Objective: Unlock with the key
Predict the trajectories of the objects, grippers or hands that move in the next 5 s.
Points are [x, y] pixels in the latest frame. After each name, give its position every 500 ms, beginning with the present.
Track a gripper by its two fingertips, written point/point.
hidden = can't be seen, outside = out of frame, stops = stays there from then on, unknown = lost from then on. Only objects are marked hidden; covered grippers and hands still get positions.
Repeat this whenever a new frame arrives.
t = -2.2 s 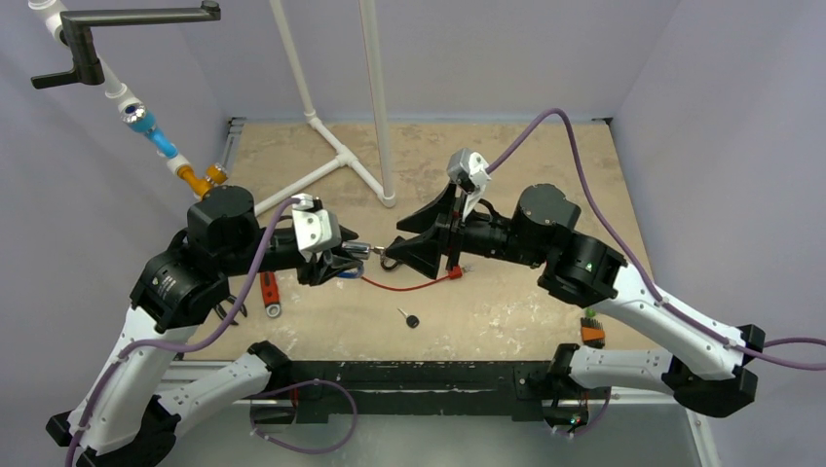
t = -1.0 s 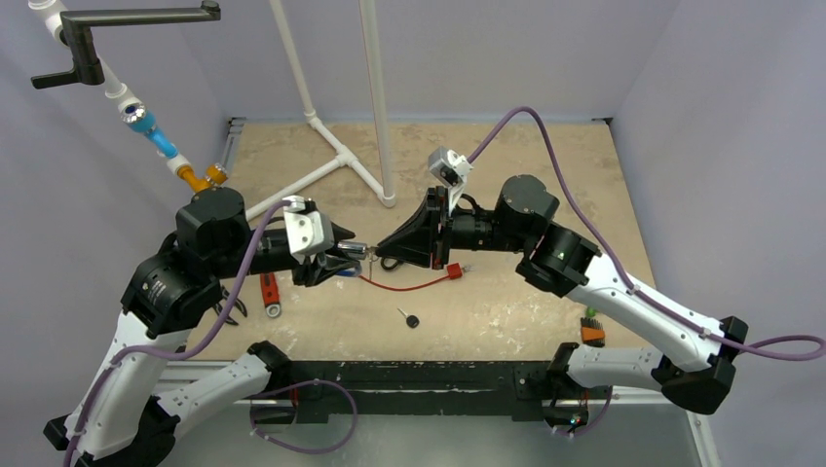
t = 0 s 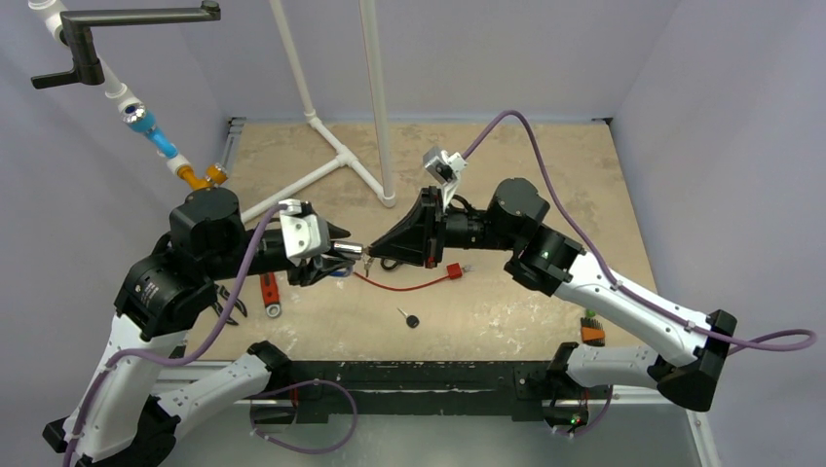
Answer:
blue cable lock: [316, 255] [301, 245] [314, 250] [328, 255] [326, 260] [336, 259] [338, 258] [338, 258] [338, 258] [331, 255] [327, 249]
robot's left gripper: [352, 240]/[356, 261] [349, 239]/[351, 261] [345, 237]/[346, 259] [351, 237]/[353, 258] [356, 233]/[360, 255] [362, 226]/[366, 247] [364, 224]/[368, 245] [365, 227]/[368, 247] [362, 231]/[365, 251] [359, 227]/[362, 248] [327, 174]/[350, 232]
robot's right gripper: [372, 252]/[372, 252] [365, 261]/[365, 261] [361, 262]/[361, 262] [365, 248]/[363, 250] [390, 232]/[388, 226] [402, 224]/[404, 205] [373, 232]/[375, 220] [370, 248]/[367, 239] [354, 259]/[354, 254] [355, 259]/[355, 257] [355, 241]/[355, 238]

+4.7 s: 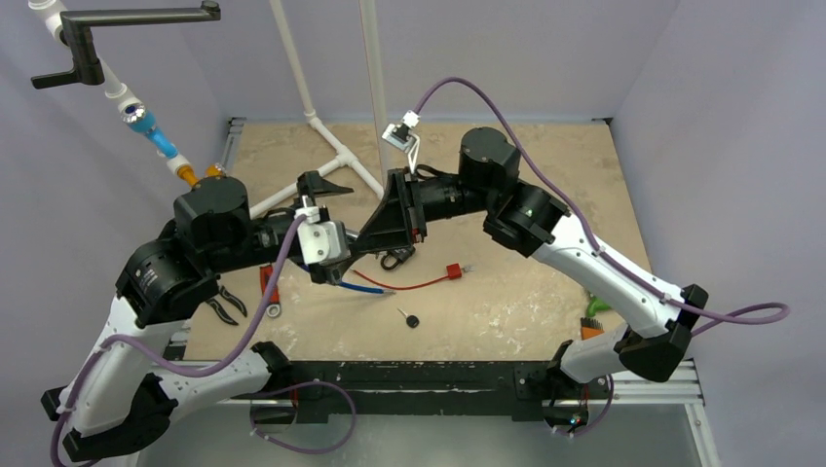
blue cable lock: [328, 254] [326, 245] [332, 234] [358, 230] [384, 227] [402, 229] [409, 237] stops
silver keys on a ring: hidden hidden [397, 226] [417, 238] [438, 251] [458, 263] [476, 271] [485, 267] [490, 268] [495, 280] hidden
robot's left gripper: [353, 197]/[365, 253] [306, 170]/[336, 229] [292, 158]/[328, 218] [298, 162]/[330, 221] [306, 168]/[335, 225] [316, 177]/[341, 234] [328, 195]/[344, 254] [331, 202]/[345, 261] [330, 207]/[343, 266] [330, 214]/[346, 269] [317, 223]/[341, 262]
robot's right gripper: [355, 250]/[355, 248] [353, 235]/[352, 234] [382, 214]/[383, 215] [413, 211]/[414, 213] [428, 243]/[430, 244] [453, 251]/[457, 251] [470, 260]/[475, 261] [473, 258]/[479, 259] [484, 257]/[490, 257] [476, 244]/[506, 247] [428, 271]/[457, 263]

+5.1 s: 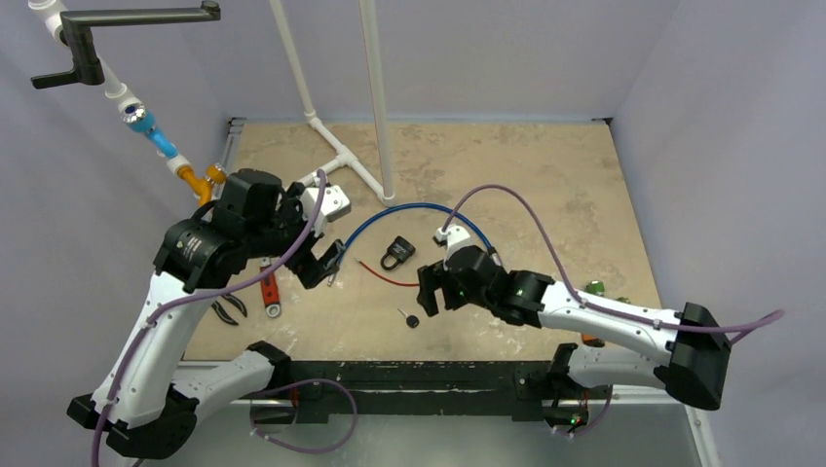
black-headed key: [409, 319] hidden hidden hidden hidden hidden [355, 259] [357, 261] [357, 261] hidden hidden
robot's left gripper: [315, 233]/[339, 269] [316, 257]/[337, 291] [327, 260]/[343, 295] [328, 261]/[344, 297] [328, 262]/[342, 299] [325, 261]/[339, 299] [327, 263]/[339, 301] [326, 255]/[341, 290] [315, 237]/[338, 257] [306, 229]/[333, 252] [300, 227]/[328, 251]
robot's right gripper: [420, 296]/[447, 283] [411, 327]/[436, 311] [403, 343]/[432, 324] [401, 334]/[430, 313] [399, 333]/[423, 315] [404, 327]/[412, 322] [414, 320]/[414, 320] [407, 293]/[416, 288] [371, 308]/[379, 302] [353, 270]/[370, 261] [342, 255]/[358, 246]

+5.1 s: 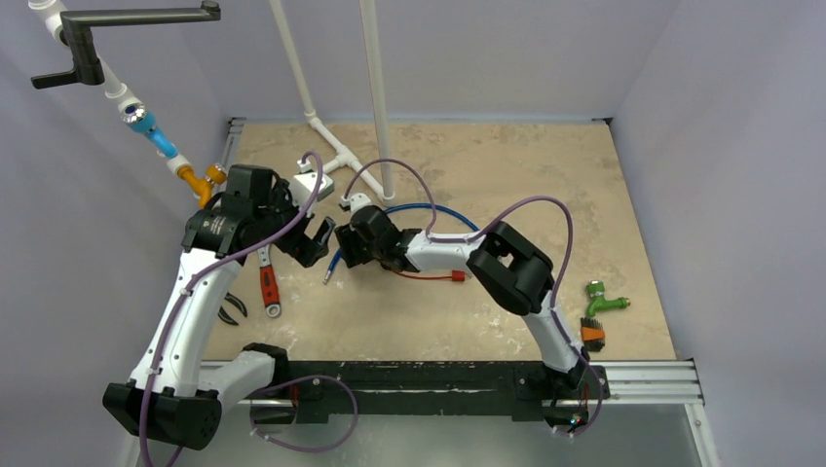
robot's left gripper: [300, 227]/[328, 251] [299, 227]/[327, 253] [296, 228]/[324, 254] [294, 226]/[323, 253] [293, 226]/[322, 253] [293, 226]/[322, 253] [296, 227]/[324, 254] [313, 248]/[325, 287] [335, 236]/[339, 279] [355, 263]/[350, 292] [356, 263]/[352, 278]
robot's right gripper: [343, 255]/[357, 247] [347, 269]/[349, 268] [353, 272]/[363, 265] [339, 264]/[351, 256] [334, 260]/[345, 254] [351, 271]/[358, 266] [378, 288]/[384, 283] [364, 286]/[369, 280] [368, 283]/[371, 277] [362, 284]/[364, 278] [362, 290]/[363, 284]

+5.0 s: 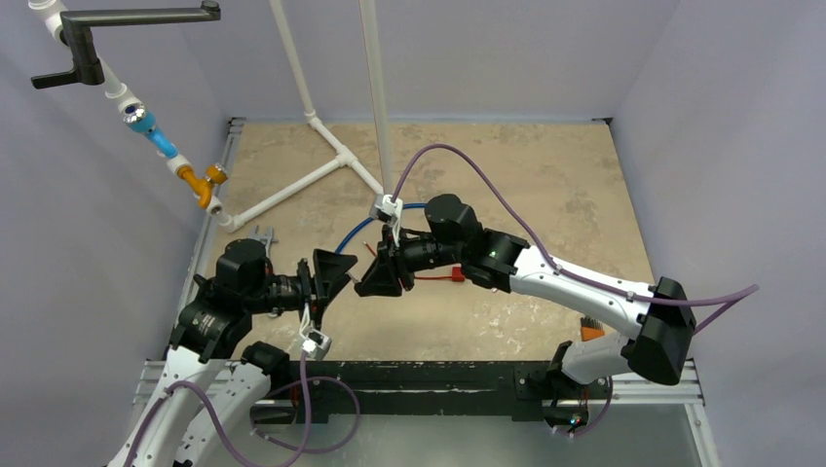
black-headed key: [356, 283] [356, 284] [357, 267] [357, 262] [355, 258] [353, 254] [352, 253] [378, 236] [424, 246] [413, 266] [398, 285]
robot's left gripper: [356, 263]/[352, 279] [356, 270]/[356, 270] [356, 264]/[356, 264] [352, 243]/[352, 243] [350, 240]/[350, 240] [349, 235]/[349, 235] [348, 233]/[348, 233] [349, 230]/[344, 245] [356, 214]/[365, 255] [385, 246]/[385, 278] [390, 265]/[386, 291]
robot's right gripper: [362, 290]/[363, 284] [360, 290]/[361, 284] [354, 289]/[359, 271] [366, 273]/[375, 262] [356, 259]/[359, 254] [354, 259]/[355, 259] [353, 258]/[353, 258] [381, 244]/[381, 244] [427, 253]/[427, 253] [430, 279]/[430, 279] [403, 289]/[403, 289]

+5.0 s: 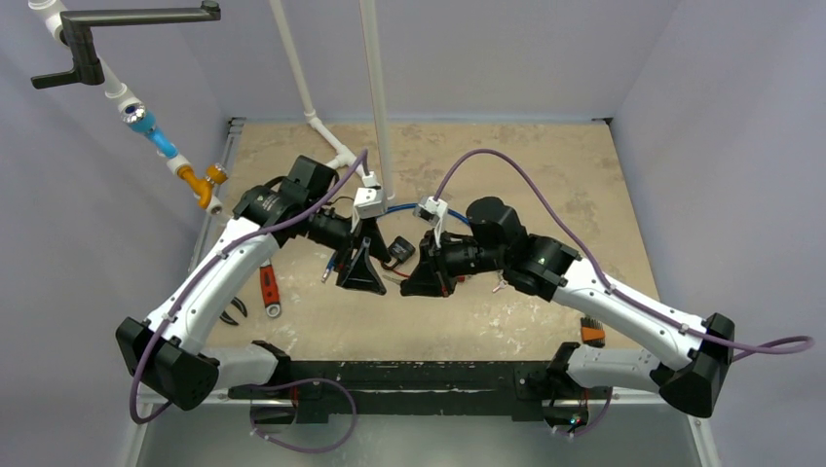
black-headed key: [399, 285] [397, 280] [396, 276] [398, 271] [403, 267] [417, 258] [463, 261] [469, 263] [472, 259] stops
robot's left gripper: [390, 263]/[386, 291] [388, 284]/[388, 284] [387, 283]/[387, 283] [389, 276]/[389, 276] [389, 275]/[389, 275] [382, 239]/[397, 263] [386, 237]/[408, 260] [391, 240]/[413, 264] [396, 248]/[408, 262] [397, 263]/[405, 277] [354, 265]/[353, 291]
robot's right gripper: [404, 289]/[404, 289] [397, 286]/[397, 286] [402, 284]/[406, 276] [400, 277]/[404, 270] [399, 271]/[399, 271] [420, 257]/[420, 257] [467, 261]/[467, 261] [473, 263]/[473, 263] [476, 260]/[476, 260] [478, 257]/[478, 257] [479, 251]/[479, 251]

